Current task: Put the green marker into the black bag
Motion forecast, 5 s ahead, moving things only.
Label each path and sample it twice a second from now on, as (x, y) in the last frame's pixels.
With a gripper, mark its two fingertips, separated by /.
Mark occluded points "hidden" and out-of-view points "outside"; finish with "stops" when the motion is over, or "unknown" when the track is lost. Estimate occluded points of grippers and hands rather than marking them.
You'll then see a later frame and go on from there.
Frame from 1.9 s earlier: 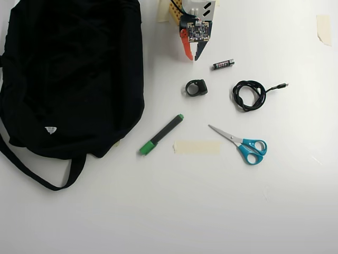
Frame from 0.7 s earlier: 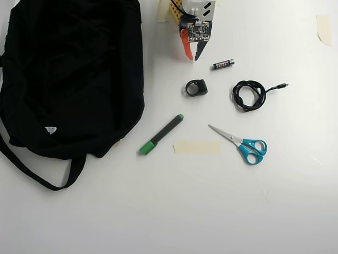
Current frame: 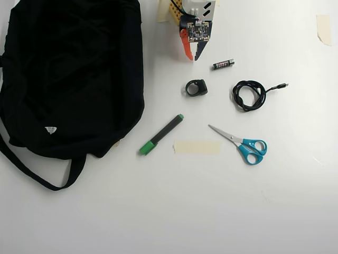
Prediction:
gripper: (196, 62)/(196, 62) (196, 62)/(196, 62) (196, 62)/(196, 62) (196, 62)/(196, 62) (196, 62)/(196, 62) (197, 62)/(197, 62) (196, 62)/(196, 62) (197, 63)/(197, 63) (198, 67)/(198, 67) (199, 73)/(199, 73) (200, 82)/(200, 82)

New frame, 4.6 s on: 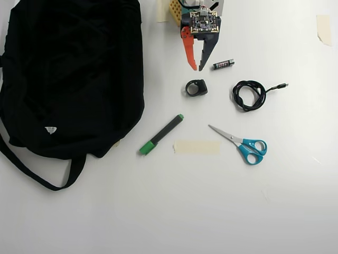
gripper: (199, 75)/(199, 75) (200, 84)/(200, 84) (196, 92)/(196, 92) (196, 100)/(196, 100) (196, 111)/(196, 111) (198, 123)/(198, 123) (194, 134)/(194, 134) (193, 139)/(193, 139) stops

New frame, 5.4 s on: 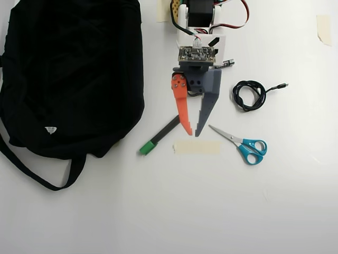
gripper: (193, 137)/(193, 137) (193, 131)/(192, 131) (192, 121)/(192, 121) (192, 114)/(192, 114) (192, 112)/(192, 112) (192, 112)/(192, 112) (190, 111)/(190, 112) (185, 111)/(185, 111) (183, 115)/(183, 115) (181, 118)/(181, 118) (174, 121)/(170, 123)

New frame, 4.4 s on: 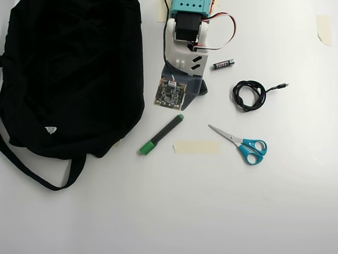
gripper: (180, 117)/(180, 118) (175, 119)/(171, 121) (171, 125)/(166, 127) (169, 129)/(165, 130) (169, 132)/(165, 133) (170, 131)/(166, 133) (169, 135)/(165, 137) (169, 136)/(163, 139) (170, 138)/(159, 143) (177, 140)/(164, 146) (176, 141)/(159, 149)

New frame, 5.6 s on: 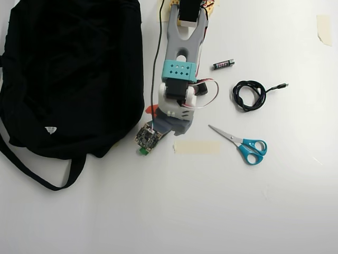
gripper: (176, 141)/(154, 151) (177, 144)/(154, 154) (177, 146)/(154, 156) (178, 145)/(155, 155) (180, 142)/(158, 153) (180, 144)/(158, 155) (181, 146)/(159, 156) (181, 148)/(159, 158) (181, 148)/(159, 158) (180, 148)/(160, 158) (180, 149)/(166, 156)

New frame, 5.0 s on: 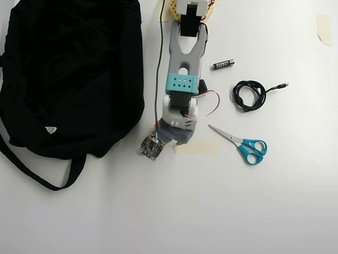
green marker: (163, 135) (163, 136) (164, 137) (165, 138) (165, 138) (165, 138) (166, 138) (169, 140) (172, 141) stops
gripper: (180, 149)/(166, 156) (180, 149)/(169, 154) (180, 148)/(171, 152) (180, 145)/(171, 149) (180, 143)/(171, 147) (180, 142)/(172, 146) (180, 142)/(172, 146) (181, 140)/(176, 143) stops

